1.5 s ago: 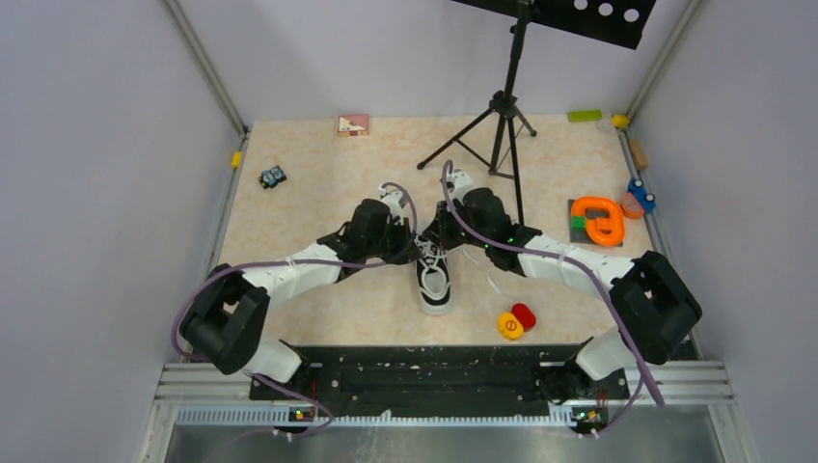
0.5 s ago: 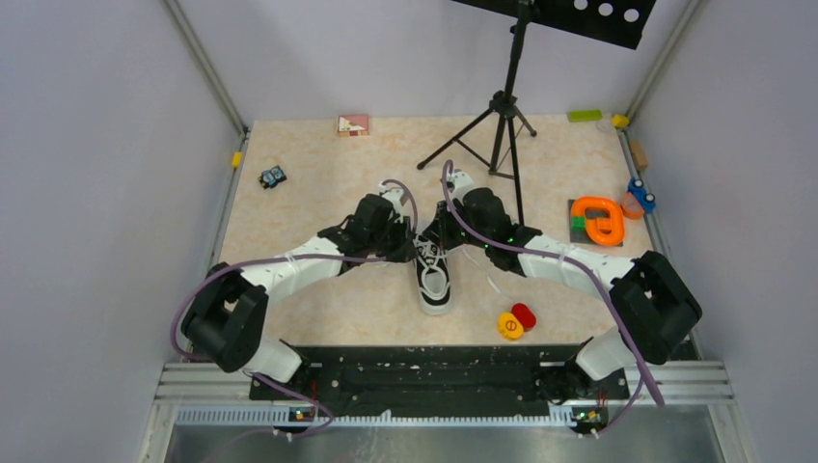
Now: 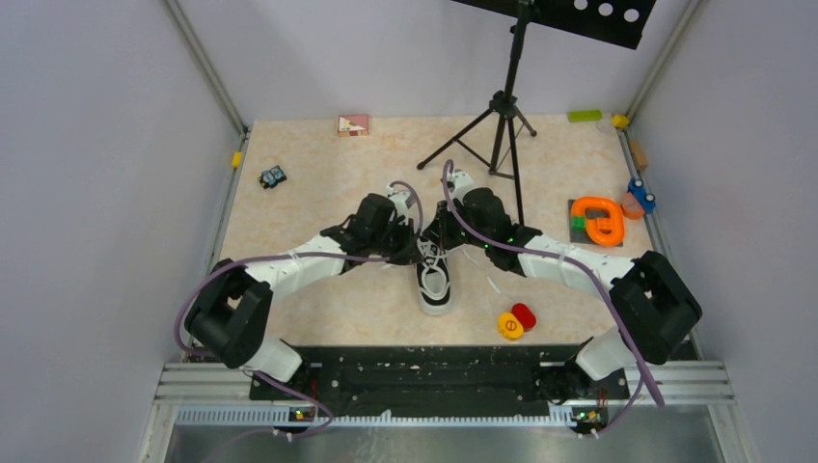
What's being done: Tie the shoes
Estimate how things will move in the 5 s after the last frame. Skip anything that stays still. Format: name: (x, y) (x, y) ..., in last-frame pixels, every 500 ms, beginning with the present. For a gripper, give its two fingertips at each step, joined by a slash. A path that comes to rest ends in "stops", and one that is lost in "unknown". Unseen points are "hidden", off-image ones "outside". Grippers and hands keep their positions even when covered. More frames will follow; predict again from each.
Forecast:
robot's left gripper: (423, 259)/(423, 259) (425, 256)/(425, 256) (421, 252)/(431, 253) (423, 249)/(434, 250) (408, 254)/(428, 255) (417, 253)/(432, 254) stops

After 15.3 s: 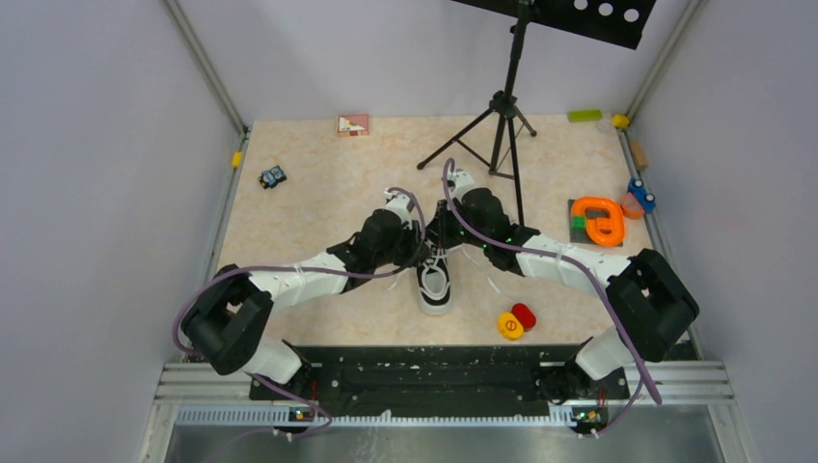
robot's right gripper: (423, 232)/(423, 232) (421, 234)/(429, 232) (460, 207)/(489, 207) (433, 241)/(459, 241) (427, 237)/(447, 242) (432, 238)/(438, 240) stops

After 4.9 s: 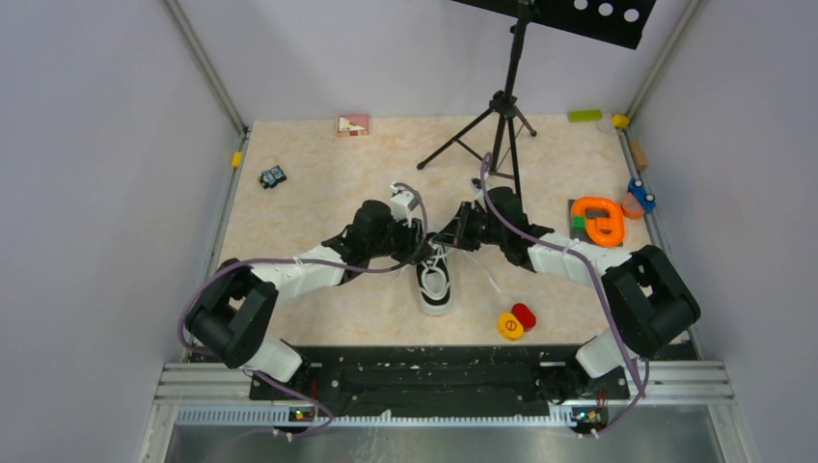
robot's right gripper: (434, 239)/(434, 239) (434, 239)/(434, 239) (436, 236)/(448, 240) (492, 230)/(508, 235) (492, 280)/(510, 281) (499, 289)/(499, 289) (467, 230)/(467, 230) (419, 214)/(419, 214) (428, 231)/(428, 231) (441, 255)/(441, 255) (452, 289)/(452, 289)

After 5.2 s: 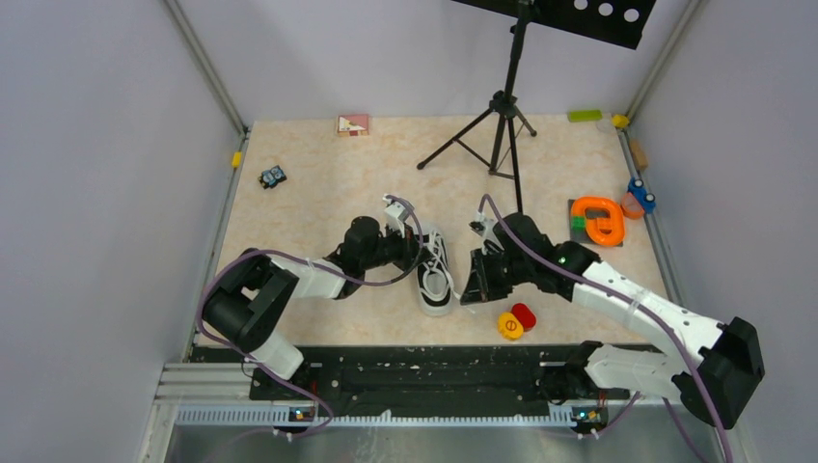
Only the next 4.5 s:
robot's right gripper: (462, 301)/(462, 301) (473, 313)/(473, 313) (478, 317)/(478, 317) (458, 285)/(468, 283) (443, 259)/(452, 259) (440, 256)/(442, 256) (442, 253)/(442, 253) (446, 260)/(446, 260) (443, 269)/(444, 269) (443, 258)/(449, 257)

